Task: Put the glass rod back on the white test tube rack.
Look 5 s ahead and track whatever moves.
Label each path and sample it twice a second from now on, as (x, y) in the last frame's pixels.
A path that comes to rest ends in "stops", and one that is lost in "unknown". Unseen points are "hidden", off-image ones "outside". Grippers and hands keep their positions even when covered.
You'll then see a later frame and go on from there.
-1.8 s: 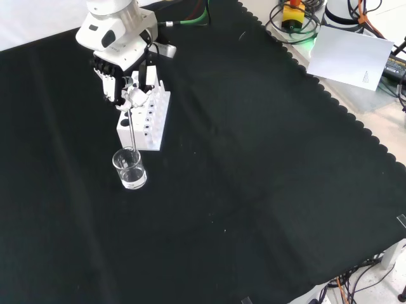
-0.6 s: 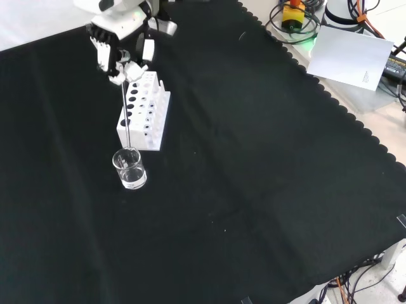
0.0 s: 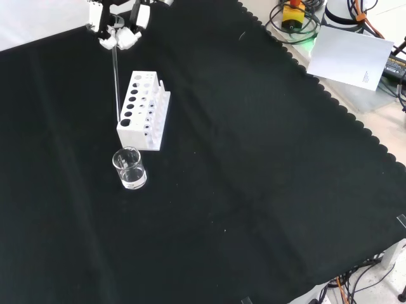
glass rod: (116, 77) (113, 67) (116, 60) (125, 59) (133, 58) (137, 62) (137, 66) (137, 68) (137, 69) (138, 71) (139, 74)
robot's hand: (115, 43) (111, 33) (115, 26) (129, 25) (134, 24) (136, 32) (136, 36) (136, 38) (136, 39) (136, 41) (137, 45)

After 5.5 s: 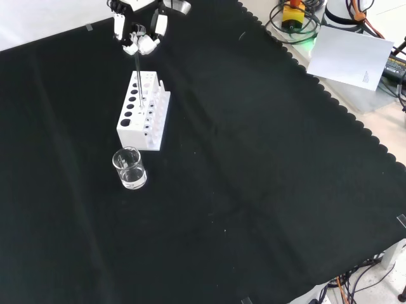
glass rod: (140, 77) (138, 79) (134, 73) (136, 77) (137, 80) (137, 84) (137, 87) (136, 90) (136, 93) (134, 94) (132, 95)
robot's hand: (137, 50) (135, 52) (132, 46) (134, 49) (135, 52) (136, 55) (134, 61) (134, 66) (131, 71) (126, 72) (123, 74)

